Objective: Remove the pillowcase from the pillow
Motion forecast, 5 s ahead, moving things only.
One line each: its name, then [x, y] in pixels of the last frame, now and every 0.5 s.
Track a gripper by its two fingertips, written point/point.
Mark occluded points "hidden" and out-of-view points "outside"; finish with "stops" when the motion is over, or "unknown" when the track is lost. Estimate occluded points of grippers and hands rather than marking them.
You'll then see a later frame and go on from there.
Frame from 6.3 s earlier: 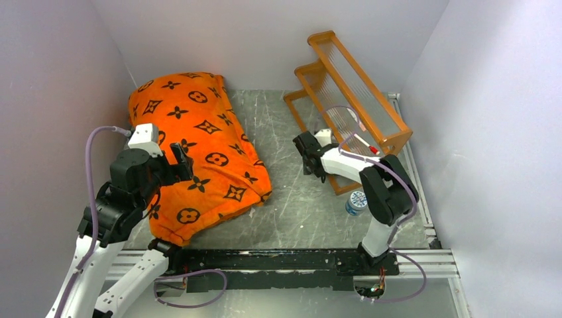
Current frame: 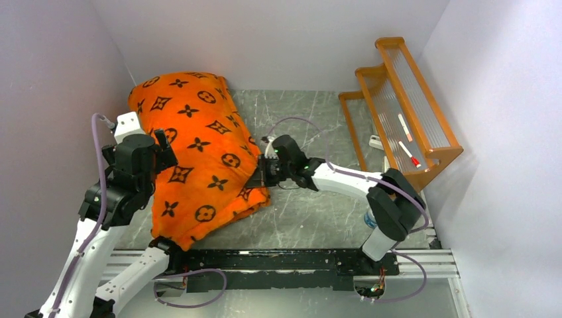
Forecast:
orange patterned pillowcase: [196, 156] [214, 150] [226, 141] [233, 135] [232, 133] [231, 132] [232, 132] [232, 131] [220, 143] [240, 148] [254, 143]
robot's left gripper: [135, 159]/[167, 149] [179, 155]/[205, 149] [216, 144]/[222, 141] [222, 144]/[225, 143] [217, 147]/[228, 143] [211, 139]/[230, 131] [212, 142]/[224, 135] [217, 133]/[217, 133] [208, 121]/[208, 121] [230, 121]/[242, 123] [209, 126]/[234, 126]
robot's right gripper: [249, 185]/[249, 185] [287, 180]/[288, 180] [289, 176]/[293, 176] [250, 158]/[271, 146] [252, 164]/[260, 160] [252, 163]/[252, 163] [256, 160]/[257, 160] [252, 161]/[253, 161] [236, 163]/[237, 163] [279, 156]/[280, 156] [305, 135]/[323, 137]

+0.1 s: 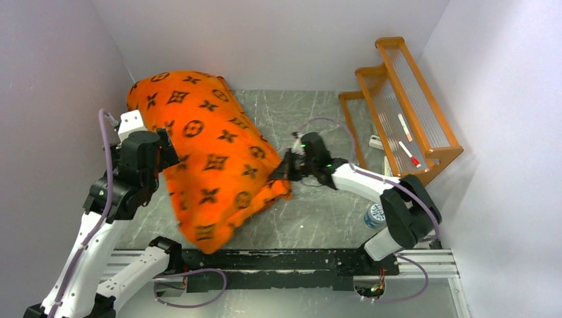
orange patterned pillowcase: [205, 156] [217, 147] [229, 138] [233, 134] [231, 132] [231, 132] [232, 132] [229, 134] [217, 146] [246, 147] [255, 143]
robot's left gripper: [136, 159]/[167, 149] [194, 160]/[218, 153] [217, 143]/[221, 142] [222, 145]/[225, 144] [211, 142]/[230, 137] [211, 141]/[230, 133] [220, 138]/[223, 136] [214, 134]/[214, 134] [207, 113]/[208, 113] [231, 119]/[251, 125] [200, 135]/[226, 132]
robot's right gripper: [272, 177]/[272, 177] [287, 180]/[288, 180] [287, 168]/[300, 168] [244, 169]/[265, 154] [257, 160]/[258, 159] [253, 162]/[254, 162] [256, 160]/[257, 160] [248, 162]/[248, 162] [236, 163]/[237, 163] [294, 157]/[296, 157] [302, 129]/[319, 130]

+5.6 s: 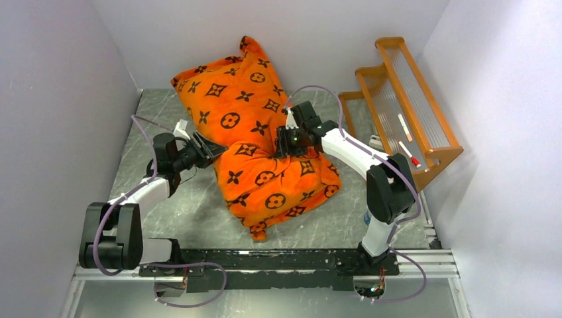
orange patterned pillowcase: [256, 143] [256, 143] [240, 148] [235, 148] stops
robot's left gripper: [225, 155]/[229, 150] [234, 145]/[234, 145] [215, 164]/[225, 163] [231, 130]/[248, 134] [277, 160]/[292, 176] [272, 163]/[282, 171] [265, 157]/[266, 157] [268, 159]/[269, 161] [269, 163]/[272, 165] [267, 160]/[267, 160] [261, 159]/[267, 162]
robot's right gripper: [275, 158]/[284, 157] [278, 153]/[291, 152] [264, 138]/[281, 136] [302, 146]/[326, 150] [307, 159]/[322, 168] [315, 154]/[329, 164] [300, 148]/[315, 156] [281, 153]/[292, 158] [277, 142]/[288, 148] [277, 144]/[277, 144] [275, 137]/[275, 137]

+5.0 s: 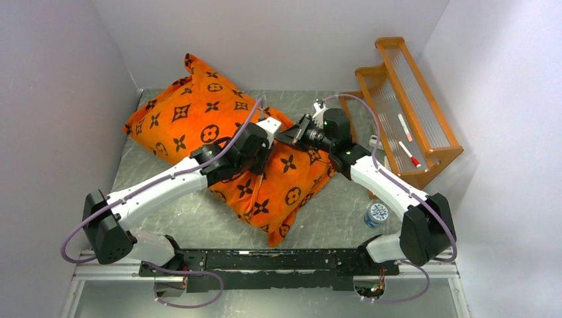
robot's left gripper: [261, 159]/[267, 162] [247, 145]/[247, 145] [249, 154]/[249, 154] [247, 158]/[247, 158] [232, 149]/[232, 149] [249, 147]/[261, 155] [266, 140]/[280, 153] [260, 122]/[260, 122] [253, 134]/[263, 139] [225, 147]/[248, 157] [233, 165]/[252, 176]
robot's right gripper: [275, 136]/[275, 136] [279, 137]/[289, 142] [266, 147]/[285, 152] [286, 160]/[286, 160] [311, 171]/[311, 171] [301, 173]/[301, 173] [308, 167]/[308, 167] [322, 163]/[322, 163] [310, 161]/[323, 169] [276, 182]/[295, 190] [265, 181]/[281, 192]

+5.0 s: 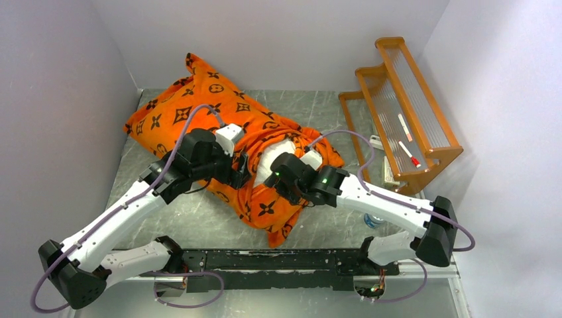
robot's left gripper: [234, 165]/[252, 177] [243, 174]/[255, 181] [231, 170]/[231, 170] [225, 170]/[225, 170] [225, 165]/[241, 171] [244, 178]/[261, 188] [256, 188]/[271, 198] [263, 186]/[264, 187] [265, 176]/[265, 176] stops
robot's right gripper: [266, 182]/[280, 191] [275, 196]/[276, 197] [286, 207]/[286, 207] [284, 210]/[284, 210] [283, 207]/[283, 207] [282, 206]/[282, 206] [283, 206]/[283, 206] [284, 205]/[284, 205] [290, 206]/[290, 206] [276, 211]/[291, 216] [265, 199]/[277, 210]

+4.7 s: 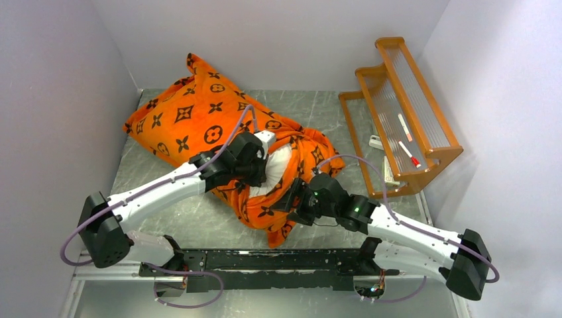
robot's left gripper: [265, 179]/[265, 179] [264, 181]/[264, 181] [262, 178]/[262, 178] [260, 174]/[266, 177] [229, 177]/[249, 184] [230, 185]/[231, 185] [213, 160]/[214, 161] [209, 142]/[209, 142] [211, 171]/[216, 173] [233, 178]/[251, 188] [259, 197]/[279, 215]
robot's right gripper: [272, 207]/[286, 216] [262, 192]/[272, 205] [274, 219]/[274, 219] [284, 216]/[284, 216] [275, 217]/[275, 217] [278, 218]/[279, 218] [286, 216]/[286, 216] [289, 205]/[290, 206] [291, 222]/[291, 222] stops

